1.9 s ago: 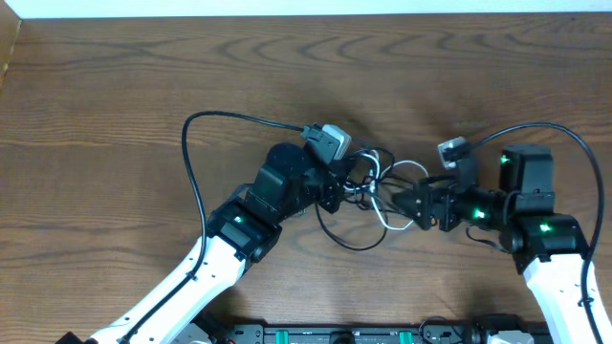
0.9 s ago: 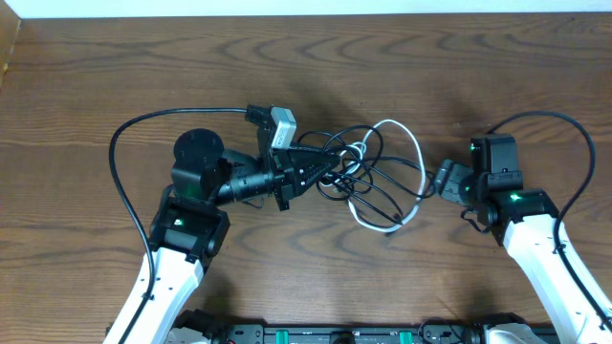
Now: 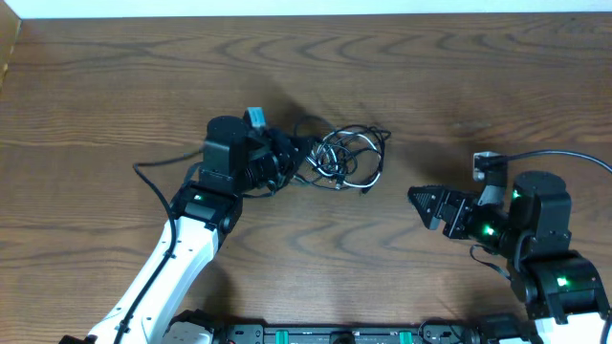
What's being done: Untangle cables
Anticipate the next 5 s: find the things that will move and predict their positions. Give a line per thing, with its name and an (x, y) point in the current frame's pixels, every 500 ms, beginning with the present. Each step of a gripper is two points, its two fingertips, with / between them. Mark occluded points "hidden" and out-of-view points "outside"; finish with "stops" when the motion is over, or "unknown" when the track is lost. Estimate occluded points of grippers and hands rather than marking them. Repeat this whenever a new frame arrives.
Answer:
black cable: (344, 153) (356, 163) (368, 183) (376, 190) (363, 183) (344, 172) (343, 177) (339, 172) (339, 153) (349, 156) (374, 169)
white cable: (342, 160) (352, 167) (363, 182) (364, 193) (353, 191) (338, 184) (341, 189) (341, 185) (336, 170) (340, 172) (355, 181)
robot's left gripper: (314, 142)/(315, 141) (335, 158)/(336, 158) (351, 173)/(352, 174) (350, 184)/(350, 185) (341, 172)/(343, 172) (320, 159)/(321, 157) (330, 168)/(331, 167) (332, 183)/(332, 182) (335, 169)/(337, 169) (336, 168)/(337, 169) (365, 182)/(366, 183)
robot's right gripper: (411, 191)/(439, 196) (396, 172)/(426, 171) (376, 172)/(396, 162) (421, 138)/(422, 138) (400, 164)/(444, 164) (370, 201)/(393, 188) (348, 186)/(367, 171) (432, 125)/(442, 125) (382, 185)/(402, 181) (363, 217)/(391, 223) (364, 227)/(379, 231)

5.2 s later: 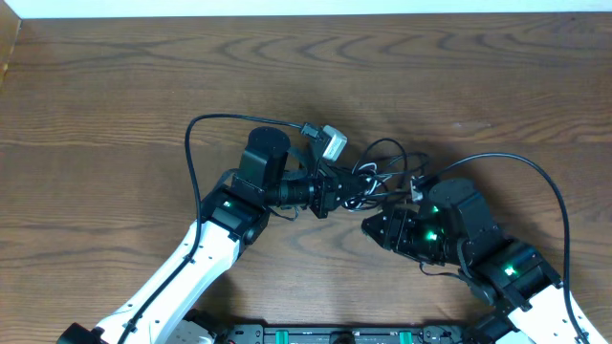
black cable: (384, 174) (384, 170) (381, 165) (388, 168) (391, 175) (385, 172) (367, 164) (268, 143) (248, 125) (311, 164) (337, 176)
white cable: (361, 184) (360, 178) (356, 173) (364, 172) (375, 176) (364, 169) (336, 153) (242, 135) (234, 124) (304, 156) (330, 164)
robot's left gripper: (367, 183)/(368, 184) (364, 178)/(365, 179) (359, 172)/(361, 173) (372, 176)/(373, 177) (384, 170)/(385, 172) (322, 114)/(324, 115) (290, 108)/(292, 108) (204, 108)/(206, 107) (218, 102)/(219, 101) (293, 126)/(294, 126) (337, 145)/(338, 146)
robot's right gripper: (364, 224)/(379, 232) (372, 211)/(383, 225) (372, 196)/(381, 219) (363, 193)/(371, 215) (364, 218)/(376, 236) (417, 235)/(430, 254) (441, 232)/(455, 256) (482, 244)/(494, 275) (480, 223)/(498, 254) (391, 183)/(408, 186) (362, 180)/(377, 182)

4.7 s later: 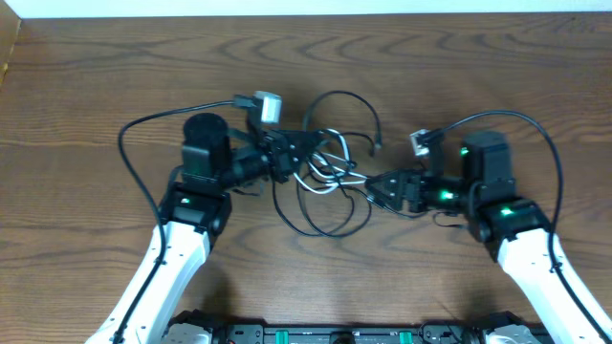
black cable: (333, 175) (340, 177) (344, 177) (350, 180) (373, 191) (365, 193) (357, 197) (362, 204) (373, 211) (377, 214) (378, 215)
white cable: (326, 165) (333, 163) (334, 163) (335, 171) (347, 182) (326, 186) (312, 193) (323, 197) (339, 199) stops
robot's left gripper: (320, 136)/(321, 137) (337, 143)/(338, 143) (334, 135)/(335, 135) (360, 147)/(361, 147) (377, 161)/(378, 161) (368, 151)/(372, 155) (309, 175)/(319, 171) (303, 199)/(305, 199) (340, 186)/(341, 186) stops
robot's right gripper: (367, 183)/(383, 183) (362, 165)/(379, 169) (359, 149)/(376, 151) (348, 149)/(370, 151) (432, 152)/(455, 175) (391, 175)/(414, 176) (401, 194)/(425, 200) (384, 201)/(407, 211) (361, 186)/(375, 198) (343, 191)/(353, 204) (349, 191)/(356, 202)

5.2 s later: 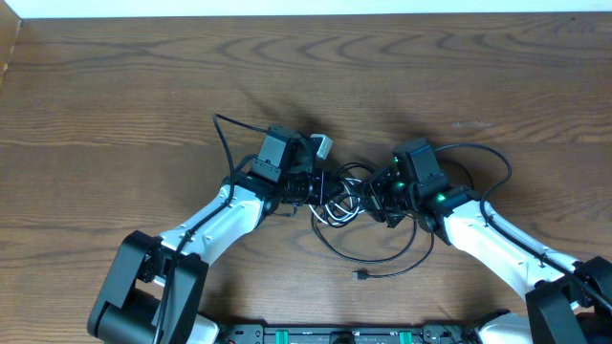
black cable: (378, 215) (378, 215) (383, 194) (395, 167) (402, 169) (382, 147) (356, 131) (337, 136) (330, 150) (346, 161) (373, 167)
white cable: (338, 201) (337, 202) (344, 191) (351, 174) (347, 165) (321, 114) (281, 72) (246, 72) (244, 85) (286, 104) (342, 121)
robot's left gripper: (342, 188)/(344, 188) (344, 189)/(345, 189) (341, 188)/(342, 188) (329, 181)/(330, 181) (326, 172)/(327, 172) (314, 124)/(315, 124) (229, 51)/(230, 50) (206, 54)/(208, 54) (196, 56)/(198, 56) (300, 100)/(301, 101) (339, 106)/(341, 107)
robot's right gripper: (352, 189)/(358, 201) (353, 198)/(353, 199) (386, 159)/(386, 159) (434, 149)/(434, 149) (477, 217)/(477, 217) (455, 214)/(455, 214) (508, 253)/(508, 253) (534, 262)/(534, 263) (510, 213)/(522, 233) (407, 181)/(422, 177) (379, 181)/(390, 187)

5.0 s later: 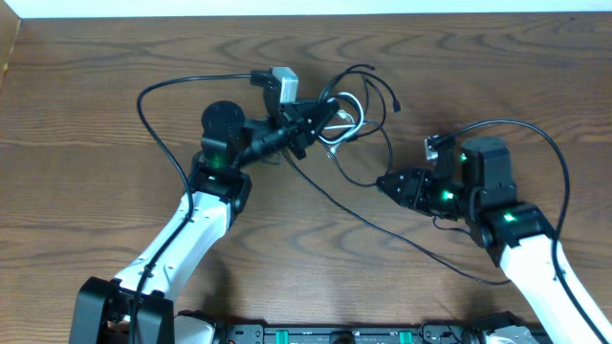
black cable: (373, 167) (384, 183) (385, 199) (381, 204) (378, 207) (376, 210) stops
white cable: (342, 121) (356, 133) (351, 139) (343, 156) (334, 175) (327, 193) (324, 196) stops
robot's left gripper: (339, 106)/(341, 107) (347, 107)/(348, 108) (342, 109)/(342, 109) (362, 134)/(365, 131) (348, 148)/(371, 135) (338, 200)/(373, 212) (305, 160)/(347, 168) (333, 165)/(370, 173) (279, 157)/(314, 146) (279, 198)/(308, 168) (283, 216)/(304, 177)
robot's right gripper: (379, 181)/(390, 187) (407, 197)/(418, 204) (409, 189)/(429, 192) (404, 196)/(424, 194) (397, 196)/(414, 198) (396, 196)/(412, 199) (398, 200)/(416, 204) (403, 206)/(422, 211) (409, 209)/(430, 216) (411, 211)/(436, 218) (413, 220)/(438, 231)

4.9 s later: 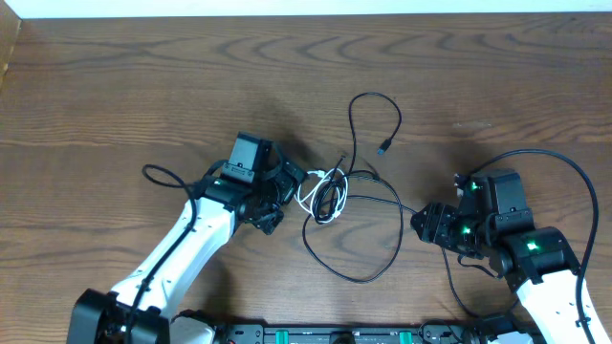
black cable: (373, 208) (374, 208) (379, 206) (383, 203) (383, 203) (384, 203) (382, 213) (379, 218) stops
white cable: (321, 196) (326, 196) (346, 179) (360, 167) (360, 170) (361, 173) (382, 212) (392, 230) (387, 234) (385, 241) (383, 241)
robot's left gripper: (283, 213)/(306, 176) (304, 217)/(317, 193) (322, 177)/(323, 176) (346, 160)/(347, 160) (362, 154)/(363, 153) (334, 106)/(334, 106) (268, 106)/(270, 101) (270, 135)/(275, 125) (276, 140)/(282, 127) (293, 147)/(302, 136) (292, 153)/(302, 142)
robot's right gripper: (413, 220)/(438, 230) (414, 219)/(437, 232) (402, 210)/(423, 223) (386, 205)/(404, 216) (383, 207)/(399, 222) (389, 214)/(406, 231) (423, 234)/(424, 235) (426, 214)/(426, 214) (419, 188)/(423, 189) (413, 216)/(432, 222) (386, 226)/(404, 229)

